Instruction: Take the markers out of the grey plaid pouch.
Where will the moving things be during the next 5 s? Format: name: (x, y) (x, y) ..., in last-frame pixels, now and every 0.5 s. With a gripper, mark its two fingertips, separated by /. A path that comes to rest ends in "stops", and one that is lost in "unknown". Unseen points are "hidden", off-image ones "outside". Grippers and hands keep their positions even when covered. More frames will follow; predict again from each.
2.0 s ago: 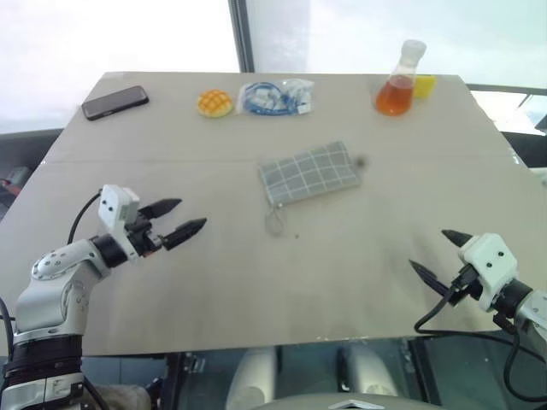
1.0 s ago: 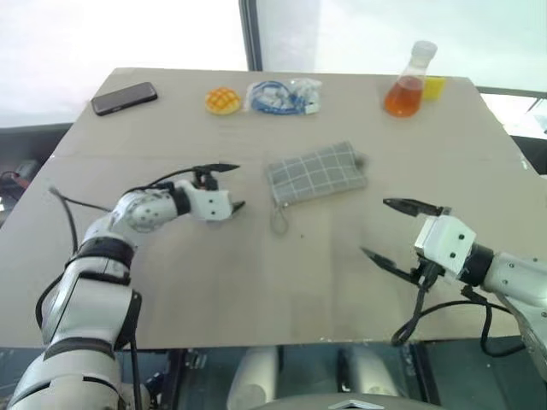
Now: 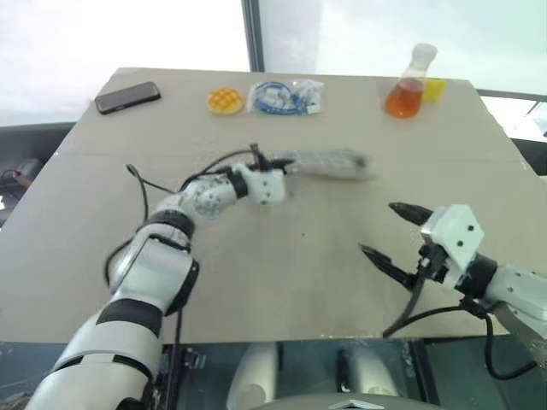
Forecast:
grey plaid pouch: (321, 165) (344, 168) (357, 173) (356, 173) (347, 173) (346, 173) (337, 177) (337, 189) (335, 195) (334, 200) (334, 207)
left gripper: (295, 161)/(291, 170) (301, 165)/(300, 172) (309, 169)/(310, 173) (308, 168)/(309, 173) (302, 167)/(303, 172) (300, 168)/(302, 173) (294, 174)/(295, 178) (299, 178)/(301, 181) (301, 182)/(303, 186) (300, 189)/(303, 193) (304, 200)/(305, 202)
right gripper: (358, 243)/(388, 204) (335, 214)/(355, 192) (334, 178)/(338, 175) (332, 184)/(352, 174) (303, 190)/(331, 175) (325, 179)/(328, 175) (398, 174)/(401, 170) (362, 185)/(366, 180) (340, 194)/(344, 187) (327, 202)/(327, 189) (325, 206)/(324, 194)

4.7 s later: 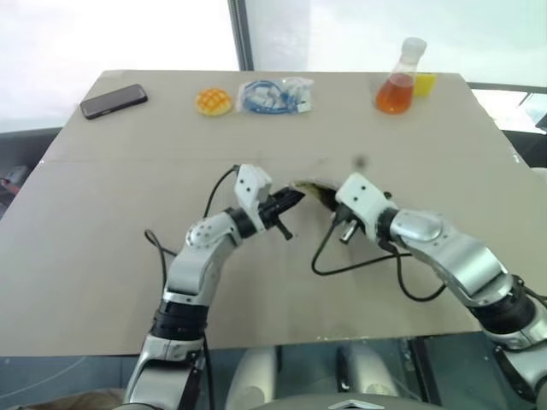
grey plaid pouch: (334, 202) (335, 211) (335, 220) (335, 218) (331, 209) (329, 214) (327, 220) (327, 218) (330, 218) (325, 221) (326, 229)
green highlighter marker: hidden hidden hidden (346, 186) (370, 146) (350, 182) (329, 218) (329, 216) (284, 208) (273, 206) (271, 206)
red and black marker: hidden hidden hidden (357, 186) (383, 149) (362, 184) (340, 219) (339, 216) hidden hidden hidden
left gripper: (303, 192)/(305, 195) (304, 205)/(305, 208) (305, 217)/(306, 220) (298, 217)/(299, 220) (285, 205)/(286, 207) (288, 208)/(289, 211) (291, 211)/(292, 214) (293, 212)/(294, 215) (293, 213)/(294, 216) (289, 220)/(290, 223) (293, 232)/(294, 236)
right gripper: (323, 202)/(322, 190) (326, 208)/(326, 196) (328, 215)/(329, 203) (342, 186)/(349, 175) (366, 140)/(380, 131) (345, 180)/(357, 169) (324, 221)/(333, 206) (322, 219)/(331, 204) (322, 174)/(329, 165) (324, 175)/(329, 166) (306, 194)/(310, 183)

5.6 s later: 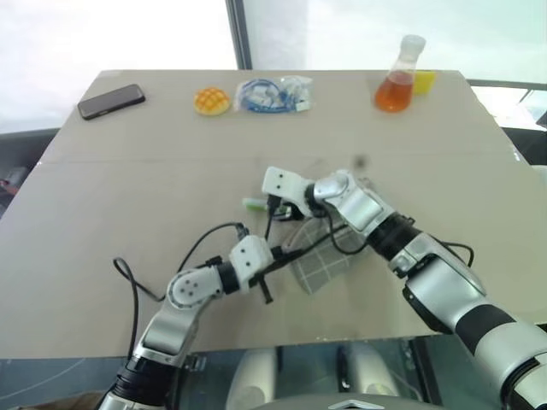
grey plaid pouch: (329, 239) (315, 208) (305, 185) (306, 187) (309, 200) (311, 215) (313, 227) (314, 220) (305, 207) (279, 188) (237, 161)
green highlighter marker: (269, 206) (375, 146) (439, 165) (436, 198) (436, 198) (436, 198) (436, 198) (439, 201) stops
red and black marker: hidden hidden hidden hidden hidden hidden hidden (342, 185) (390, 169) (419, 172) (402, 194)
left gripper: (301, 249)/(303, 252) (282, 221)/(284, 224) (266, 197)/(268, 201) (263, 195)/(265, 199) (265, 202)/(267, 208) (274, 223)/(275, 228) (281, 237)/(282, 242) (279, 224)/(280, 228) (264, 215)/(265, 218) (239, 202)/(240, 205) (203, 175)/(206, 179)
right gripper: (279, 217)/(280, 203) (372, 149)/(378, 140) (428, 169)/(440, 160) (415, 178)/(427, 169) (324, 188)/(331, 180) (312, 214)/(315, 203) (303, 231)/(304, 220) (329, 209)/(332, 197) (388, 181)/(392, 171) (413, 184)/(419, 175) (405, 202)/(426, 188)

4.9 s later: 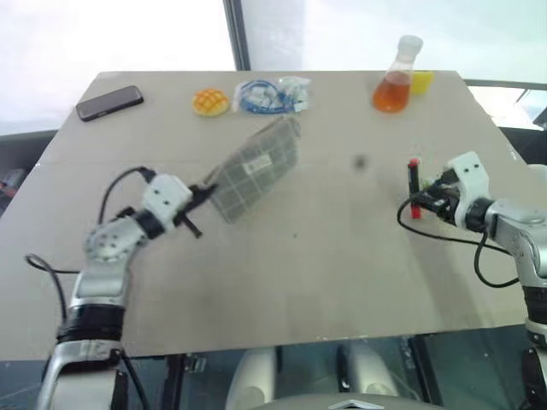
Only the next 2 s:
grey plaid pouch: (254, 168) (218, 162) (199, 163) (200, 164) (205, 161)
red and black marker: (415, 189) (403, 194) (403, 193) (396, 191) (396, 191)
left gripper: (215, 184)/(217, 186) (183, 178)/(185, 182) (168, 186)/(173, 194) (197, 207)/(211, 226) (220, 213)/(243, 240)
right gripper: (410, 198)/(417, 190) (365, 215)/(383, 199) (332, 233)/(348, 213) (364, 256)/(385, 235) (387, 286)/(420, 261)

